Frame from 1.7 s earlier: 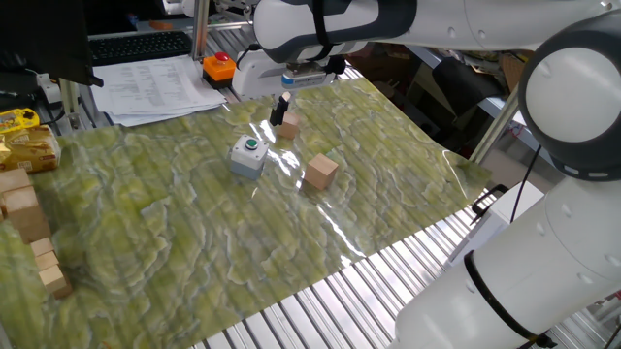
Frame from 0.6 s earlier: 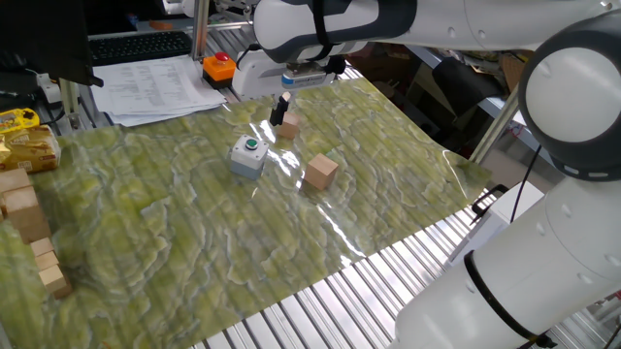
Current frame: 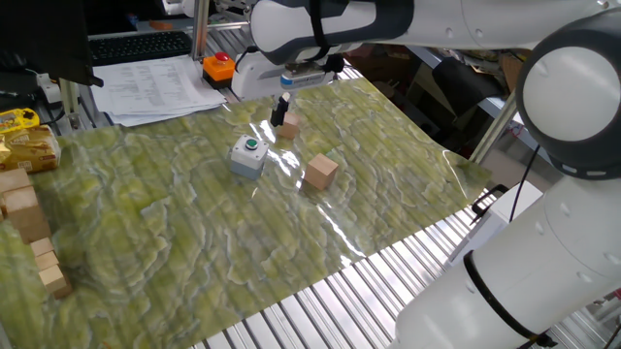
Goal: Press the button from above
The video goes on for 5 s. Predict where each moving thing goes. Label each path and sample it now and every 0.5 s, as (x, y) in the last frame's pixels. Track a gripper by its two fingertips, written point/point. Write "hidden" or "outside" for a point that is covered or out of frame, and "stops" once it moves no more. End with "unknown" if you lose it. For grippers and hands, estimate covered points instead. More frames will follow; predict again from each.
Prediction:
robot gripper: (274, 125)/(279, 124) (273, 103)/(279, 102) (273, 81)/(279, 80) (273, 64)/(278, 63) (267, 67)/(273, 67) (265, 74)/(271, 74) (266, 82)/(271, 82) (266, 87)/(272, 86) (265, 87)/(271, 86) (259, 91)/(265, 91) (254, 109)/(259, 108)

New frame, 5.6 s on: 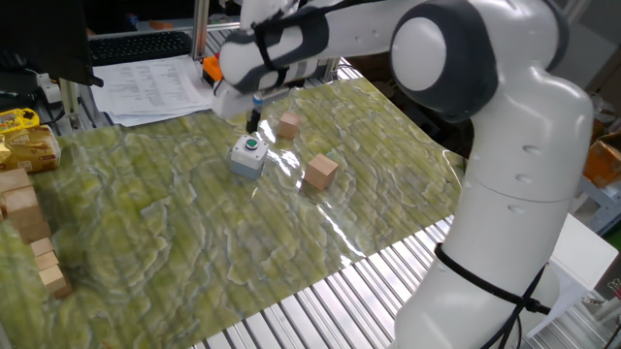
robot gripper: (248, 132)/(253, 131) (248, 143)/(252, 142) (248, 146)/(253, 145) (248, 146)/(253, 145) (248, 146)/(253, 145) (248, 146)/(253, 145) (248, 146)/(253, 145) (248, 146)/(253, 145) (248, 146)/(254, 144) (241, 147)/(261, 140) (236, 149)/(265, 138)

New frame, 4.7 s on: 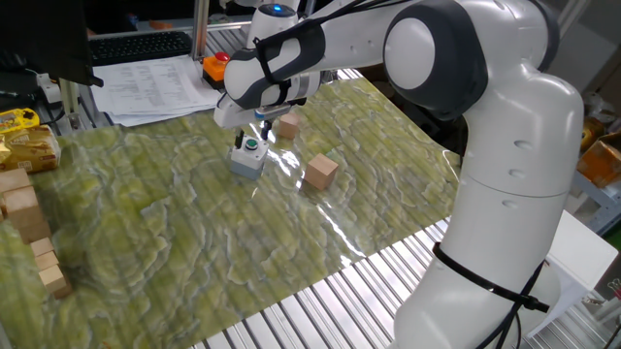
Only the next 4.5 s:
robot gripper: (238, 148)/(264, 139) (235, 149)/(266, 138) (232, 150)/(266, 138) (228, 151)/(263, 139) (223, 152)/(258, 141) (221, 153)/(256, 142) (218, 154)/(253, 144) (217, 154)/(251, 144) (218, 153)/(252, 143) (225, 145)/(261, 135)

